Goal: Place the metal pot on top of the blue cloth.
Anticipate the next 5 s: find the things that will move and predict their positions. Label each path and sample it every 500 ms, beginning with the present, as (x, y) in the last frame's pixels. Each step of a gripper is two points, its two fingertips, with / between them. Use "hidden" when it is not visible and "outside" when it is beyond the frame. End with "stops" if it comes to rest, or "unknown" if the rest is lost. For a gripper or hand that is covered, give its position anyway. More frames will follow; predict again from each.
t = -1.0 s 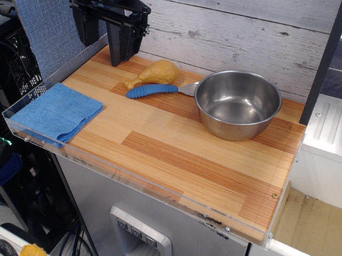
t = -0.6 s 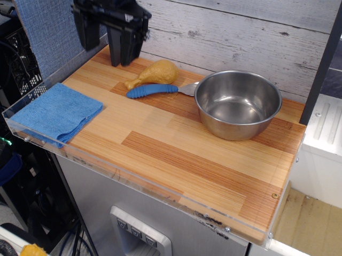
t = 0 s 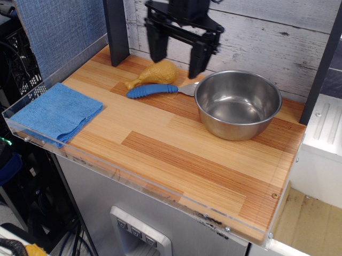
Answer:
metal pot: (238, 105) (238, 105) (229, 105) (222, 121) (216, 125) (180, 71) (91, 68) (55, 70) (34, 70) (47, 85) (47, 95)
black robot gripper: (157, 60)/(195, 76) (163, 84)/(197, 100) (166, 102)/(199, 117) (170, 114)/(187, 123) (172, 111)/(180, 116) (128, 65)/(139, 70) (37, 65)/(49, 69) (14, 68)/(19, 72) (0, 70)/(2, 74) (10, 83)/(18, 87) (9, 92)/(18, 95)

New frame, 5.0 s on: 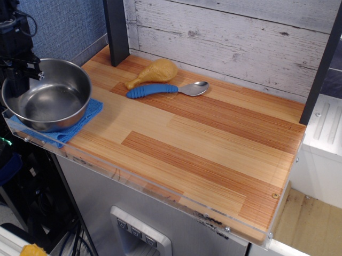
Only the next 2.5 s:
black robot gripper: (9, 92)/(18, 95) (5, 87)/(31, 95) (0, 43)/(29, 54) (10, 7)/(44, 11) (30, 0)/(64, 10) (30, 0)/(65, 12)

